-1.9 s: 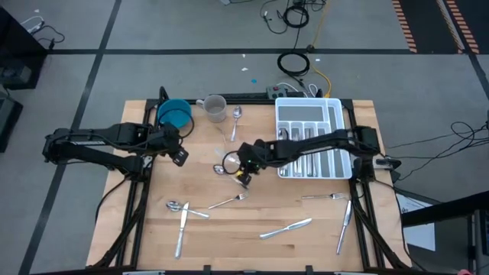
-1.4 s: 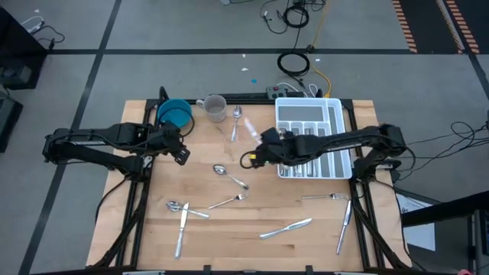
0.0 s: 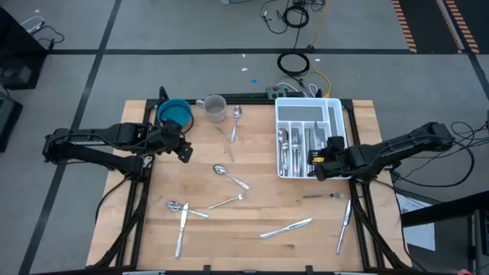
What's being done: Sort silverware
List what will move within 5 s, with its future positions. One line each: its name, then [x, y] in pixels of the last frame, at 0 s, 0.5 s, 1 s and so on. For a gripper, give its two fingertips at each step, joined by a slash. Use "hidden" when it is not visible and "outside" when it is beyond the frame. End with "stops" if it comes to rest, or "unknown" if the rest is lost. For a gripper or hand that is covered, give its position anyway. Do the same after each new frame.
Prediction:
silver fork: [324, 196] [324, 196] [324, 196] [324, 196] [324, 196] [324, 196] [324, 196] [324, 195] [325, 194] [322, 198] [318, 187]
robot's right gripper: [320, 151]/[320, 151] [313, 153]/[313, 153] [313, 154]/[313, 154] [309, 156]/[312, 156] [297, 153]/[303, 150] [313, 185]/[316, 177] [323, 196]/[325, 188] [323, 199]/[325, 191] [328, 198]/[329, 195] [325, 200]/[325, 200] [315, 193]/[315, 193]

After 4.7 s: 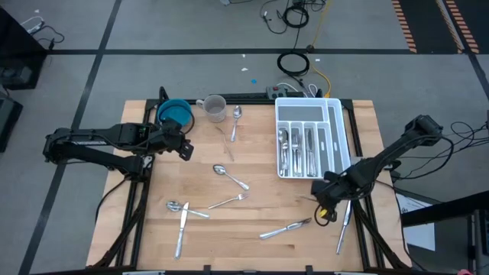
silver fork: [321, 201] [316, 178] [301, 158] [295, 149] [293, 149] [296, 153] stops
robot's right gripper: [320, 204]/[320, 204] [322, 175]/[322, 175] [313, 139]/[313, 139] [301, 136]/[301, 136] [295, 140]/[295, 140] [300, 148]/[300, 148] [296, 149]/[296, 149] [297, 152]/[294, 150] [297, 142]/[294, 136] [309, 181]/[312, 175] [325, 211]/[332, 210]

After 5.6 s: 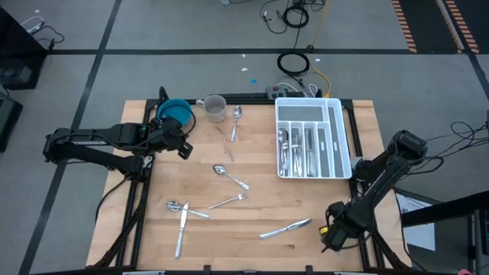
silver table knife: [344, 227] [342, 226] [338, 222] [329, 215] [319, 208] [297, 191] [281, 181] [280, 182] [280, 182] [277, 186] [271, 185]
silver table knife: [286, 228] [286, 228] [286, 228] [284, 226] [282, 222] [274, 219] [270, 218] stops
robot's right gripper: [343, 236]/[350, 234] [349, 245]/[349, 244] [335, 236]/[335, 236] [325, 225]/[325, 225] [313, 215]/[313, 215] [292, 195]/[292, 195] [269, 182]/[270, 175] [264, 178]/[266, 170] [265, 180]/[266, 176] [261, 179]/[261, 179] [245, 179]/[245, 179]

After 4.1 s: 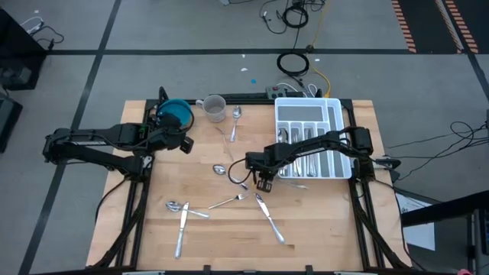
silver table knife: [280, 182] [276, 187] [270, 181] [269, 163] [285, 141] [312, 140] [320, 145] [316, 149] [312, 150] stops
robot's right gripper: [265, 178]/[266, 177] [256, 180]/[256, 180] [243, 178]/[243, 178] [250, 169]/[250, 169] [276, 154]/[276, 154] [295, 157]/[295, 157] [318, 155]/[318, 155] [313, 165]/[313, 165] stops

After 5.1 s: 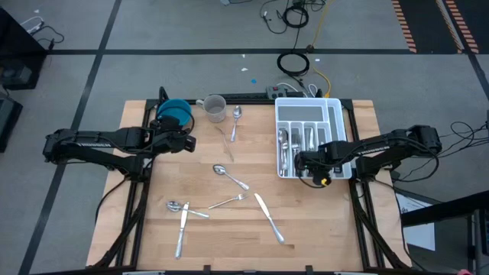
robot's right gripper: [312, 168]/[311, 168] [315, 168]/[309, 167] [310, 160]/[303, 157] [303, 162]/[296, 158] [299, 154]/[293, 150] [299, 152]/[295, 149] [299, 151]/[298, 151] [298, 149]/[298, 149] [299, 150]/[299, 150] [300, 154]/[295, 150] [299, 156]/[295, 153]

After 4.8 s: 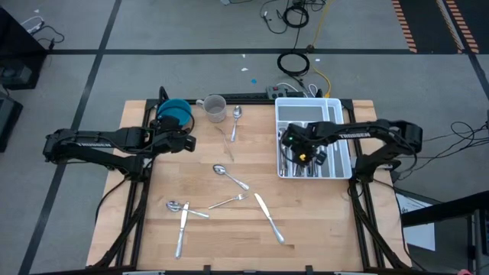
robot's right gripper: [300, 156]/[295, 153] [298, 153]/[298, 153] [299, 152]/[298, 152] [299, 153]/[298, 152] [297, 151]/[296, 151] [295, 147]/[295, 147] [294, 143]/[294, 143] [325, 145]/[325, 145] [316, 152]/[316, 152] [314, 155]/[314, 155] [313, 157]/[313, 157]

